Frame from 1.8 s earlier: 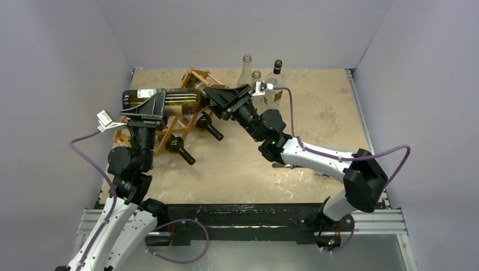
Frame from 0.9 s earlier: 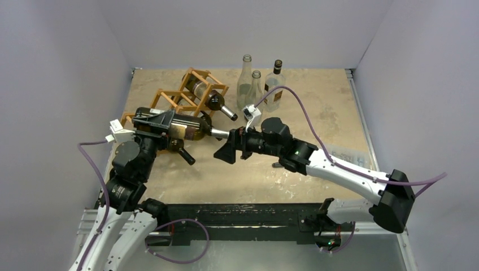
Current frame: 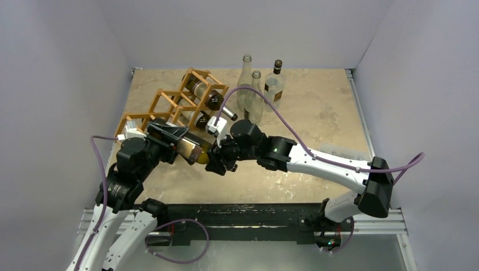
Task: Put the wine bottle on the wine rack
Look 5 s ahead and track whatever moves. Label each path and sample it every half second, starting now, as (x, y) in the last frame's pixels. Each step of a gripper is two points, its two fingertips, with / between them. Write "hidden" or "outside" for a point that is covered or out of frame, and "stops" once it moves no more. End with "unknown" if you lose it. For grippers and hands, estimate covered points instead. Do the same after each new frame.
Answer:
dark green wine bottle with silver cap: (186, 145) (186, 147) (188, 144) (190, 148) (183, 162) (173, 161) (166, 158) (156, 150) (146, 141) (141, 137) (140, 137)
robot's left gripper: (183, 142)/(187, 128) (180, 145)/(184, 131) (173, 150)/(181, 131) (135, 152)/(149, 135) (105, 159)/(122, 143) (97, 164)/(115, 148) (94, 166)/(112, 150) (90, 169)/(108, 154) (79, 177)/(97, 161) (78, 179)/(97, 164) (77, 180)/(95, 165)
robot's right gripper: (206, 168)/(212, 158) (205, 170)/(209, 164) (207, 171)/(211, 167) (212, 176)/(216, 172) (204, 188)/(208, 185) (191, 185)/(196, 183) (182, 181)/(186, 179) (171, 174)/(176, 172) (161, 167)/(166, 165) (152, 161)/(157, 160) (148, 159)/(159, 156)

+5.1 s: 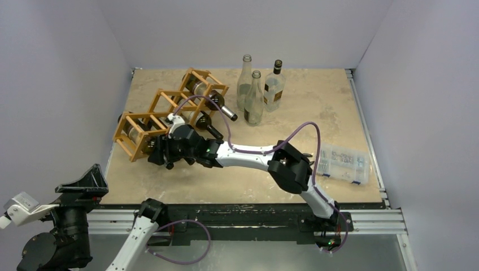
square clear bottle with black cap: (274, 89) (274, 89) (274, 89) (274, 89) (274, 89) (274, 89) (276, 91) (281, 99) (288, 109) (253, 115) (219, 112)
robot's left gripper: (77, 180)/(95, 165) (81, 179)/(99, 164) (95, 171)/(112, 156) (103, 168)/(120, 155) (111, 166)/(127, 154) (115, 170)/(130, 158) (121, 170)/(133, 158) (124, 169)/(136, 157) (132, 162)/(146, 150) (146, 154)/(160, 143) (162, 144)/(172, 137)
robot's right gripper: (149, 159)/(161, 156) (168, 159)/(182, 152) (206, 112)/(228, 103) (250, 64)/(275, 62) (269, 50)/(293, 51) (267, 68)/(283, 68) (274, 70)/(280, 70) (282, 78)/(289, 78) (293, 92)/(299, 92) (269, 105)/(272, 107) (251, 89)/(251, 93)

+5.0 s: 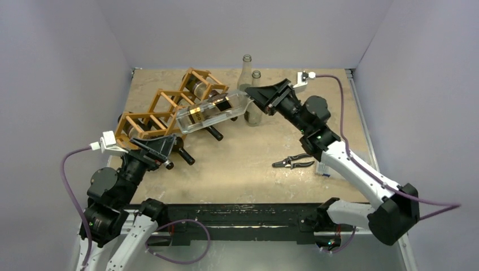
square clear bottle with black cap: (217, 111) (181, 112) (163, 109) (160, 107) (156, 110) (157, 115) (159, 121) (157, 132) (157, 139) stops
robot's left gripper: (163, 142)/(174, 135) (171, 126)/(178, 122) (162, 119)/(166, 115) (160, 104)/(163, 103) (157, 103)/(161, 102) (158, 108)/(160, 107) (161, 119)/(162, 113) (155, 131)/(159, 122) (158, 142)/(166, 133) (161, 142)/(171, 133) (162, 142)/(172, 134)
robot's right gripper: (247, 89)/(247, 93) (209, 96)/(209, 101) (197, 93)/(195, 98) (195, 92)/(192, 97) (190, 95)/(188, 100) (198, 100)/(192, 111) (215, 131)/(209, 143) (211, 143)/(224, 139) (206, 157)/(219, 139) (208, 157)/(221, 138) (212, 157)/(224, 136)

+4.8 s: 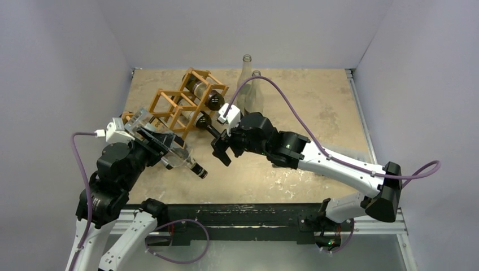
square clear bottle with black cap: (161, 141) (161, 141) (160, 139) (160, 137) (170, 132) (194, 117) (200, 130) (201, 148) (199, 146) (194, 138) (188, 130)
robot's left gripper: (163, 142)/(172, 134) (164, 142)/(174, 134) (165, 142)/(175, 134) (166, 140)/(174, 131) (165, 143)/(177, 129) (148, 144)/(161, 129) (128, 146)/(145, 135) (119, 149)/(139, 138) (120, 150)/(139, 141) (116, 153)/(135, 145) (112, 159)/(131, 151)
robot's right gripper: (213, 153)/(228, 134) (196, 177)/(203, 156) (182, 175)/(191, 161) (184, 169)/(188, 163) (188, 170)/(192, 165) (199, 155)/(204, 154) (214, 161)/(218, 159) (218, 179)/(222, 176) (215, 172)/(220, 170) (208, 167)/(213, 165) (203, 160)/(208, 158)

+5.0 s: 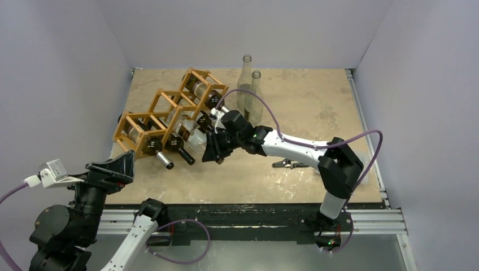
square clear bottle with black cap: (188, 130) (180, 123) (177, 119) (175, 115) stops
robot's left gripper: (112, 159)/(131, 151) (109, 163)/(129, 155) (107, 166)/(127, 158) (107, 167)/(128, 159) (106, 169)/(127, 161) (110, 168)/(130, 160) (106, 170)/(127, 162) (106, 170)/(127, 162) (114, 168)/(135, 160) (110, 169)/(133, 163) (113, 173)/(139, 171)
robot's right gripper: (203, 160)/(208, 158) (194, 150)/(198, 149) (188, 145)/(193, 143) (183, 139)/(188, 138) (179, 135)/(187, 132) (182, 136)/(193, 131) (185, 135)/(197, 129) (194, 134)/(208, 126) (215, 118)/(235, 107) (248, 66)/(274, 63) (244, 73)/(267, 71)

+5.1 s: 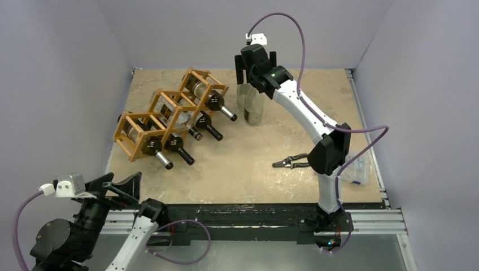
round clear bottle with black label: (254, 102) (254, 102) (254, 103) (256, 108) (263, 109) (257, 105) (217, 100) (185, 98) (162, 100) (156, 102) (156, 106)
robot's left gripper: (113, 173)/(138, 172) (107, 180)/(133, 183) (109, 181)/(134, 184) (107, 179)/(132, 180) (125, 169)/(146, 167) (135, 153)/(152, 146) (151, 136)/(162, 129) (168, 123)/(173, 115) (162, 107)/(162, 98) (155, 97)/(152, 88) (153, 101)/(150, 92)
robot's right gripper: (244, 74)/(267, 72) (246, 78)/(261, 78) (250, 85)/(260, 85) (253, 91)/(262, 91) (268, 89)/(277, 90) (275, 83)/(281, 88) (250, 74)/(252, 81) (207, 83)/(208, 90) (192, 83)/(192, 90) (188, 84)/(188, 90) (189, 89)/(188, 99)

